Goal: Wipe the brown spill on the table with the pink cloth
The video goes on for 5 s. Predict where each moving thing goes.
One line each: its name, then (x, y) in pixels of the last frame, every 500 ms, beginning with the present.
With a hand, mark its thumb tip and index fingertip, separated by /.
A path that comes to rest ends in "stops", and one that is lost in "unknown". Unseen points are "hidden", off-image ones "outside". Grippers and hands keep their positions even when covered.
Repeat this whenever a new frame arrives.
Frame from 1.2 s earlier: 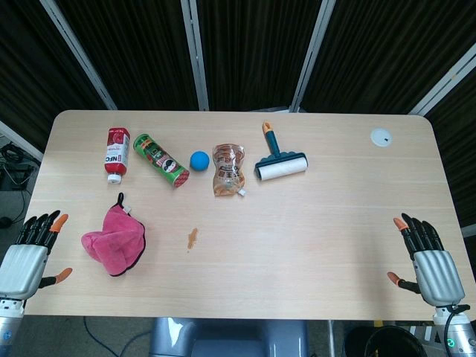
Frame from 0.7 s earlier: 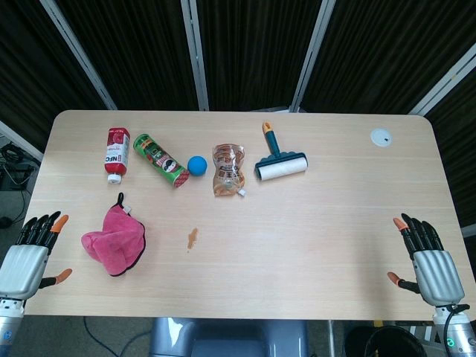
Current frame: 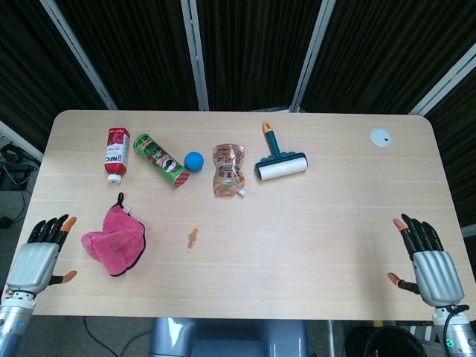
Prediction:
pink cloth: (116, 239) (116, 239) (117, 239) (129, 233) (162, 220) (198, 225) (208, 231) (182, 224) (163, 219) (178, 225) (209, 236)
left hand: (76, 271)/(75, 218) (97, 268)/(98, 217) (107, 263)/(110, 215) (118, 250)/(121, 223) (150, 233)/(156, 210) (187, 236)/(194, 215) (198, 243)/(205, 224) (172, 239)/(176, 220) (155, 236)/(159, 217) (175, 245)/(180, 227) (207, 260)/(212, 241)

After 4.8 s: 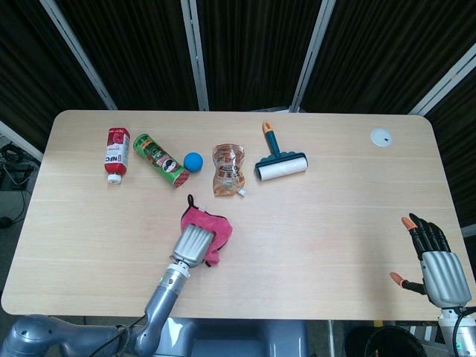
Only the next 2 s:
pink cloth: (206, 234) (213, 239) (180, 218) (158, 201) (151, 200)
left hand: (206, 257)/(210, 239) (210, 263)/(215, 245) (171, 236)/(175, 217) (144, 212)/(148, 190) (135, 212)/(139, 188)

